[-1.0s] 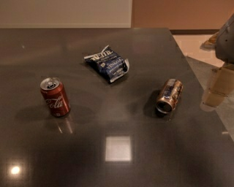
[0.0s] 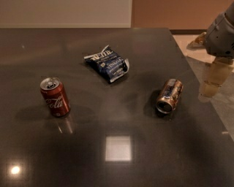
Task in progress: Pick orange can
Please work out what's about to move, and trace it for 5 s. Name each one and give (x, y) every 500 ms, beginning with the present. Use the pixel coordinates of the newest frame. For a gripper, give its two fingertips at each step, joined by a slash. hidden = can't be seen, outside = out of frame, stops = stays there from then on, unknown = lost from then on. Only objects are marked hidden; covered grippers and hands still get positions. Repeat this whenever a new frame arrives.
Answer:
orange can: (170, 96) (170, 96) (170, 96) (170, 96) (170, 96) (170, 96) (170, 96) (169, 96) (169, 95) (166, 84) (159, 65)
robot gripper: (187, 47)/(203, 101) (175, 52)/(203, 102) (163, 57)/(202, 104) (156, 65)/(201, 106) (151, 73)/(202, 109) (149, 80)/(202, 111) (148, 85)/(201, 111) (152, 89)/(190, 109) (156, 94)/(179, 106) (153, 83)/(176, 95) (145, 63)/(168, 76)

